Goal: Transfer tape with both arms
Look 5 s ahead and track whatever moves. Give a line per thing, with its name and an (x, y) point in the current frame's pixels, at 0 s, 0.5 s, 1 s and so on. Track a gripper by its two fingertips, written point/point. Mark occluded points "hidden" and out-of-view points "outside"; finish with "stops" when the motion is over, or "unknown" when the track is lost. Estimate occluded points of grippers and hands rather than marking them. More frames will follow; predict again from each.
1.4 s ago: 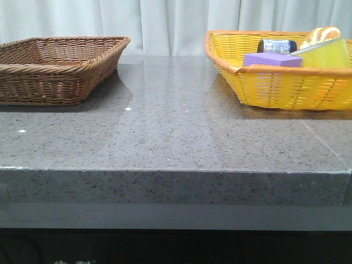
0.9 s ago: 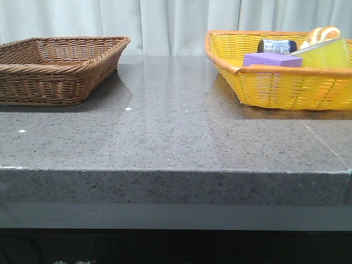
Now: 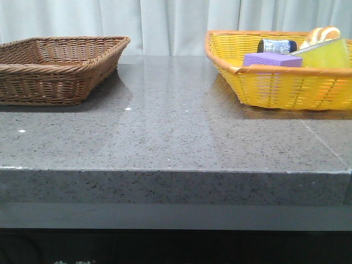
yellow tape roll: (321, 58) (321, 58) (321, 58) (321, 58) (321, 58) (321, 58) (321, 58) (320, 58) (317, 57) (313, 37) hidden
robot's right gripper: outside outside outside outside outside outside outside (320, 39)/outside (322, 54)/(340, 52) (326, 34)/(342, 33) outside

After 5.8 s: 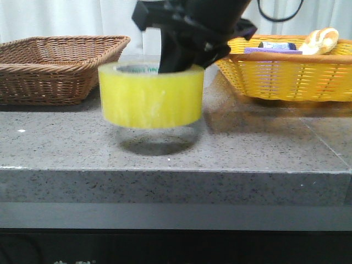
yellow tape roll: (151, 95) (150, 118) (150, 119) (150, 119) (150, 119) (150, 119) (150, 119) (151, 79) (151, 28) (108, 11) (37, 35)
robot's left gripper: outside outside outside outside outside outside (67, 62)/(111, 58) (100, 106)/(139, 105) (115, 90)/(127, 89) outside (9, 29)/(19, 29)
robot's right gripper: (167, 79)/(182, 78) (151, 54)/(180, 55) outside outside stops

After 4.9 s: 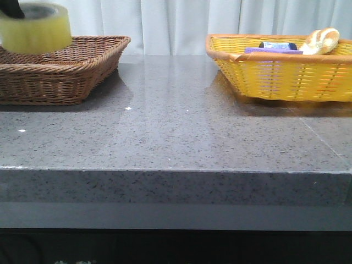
yellow tape roll: (35, 28) (46, 60) stops
robot's left gripper: (3, 17)/(13, 16) (8, 41)/(36, 40) outside outside stops

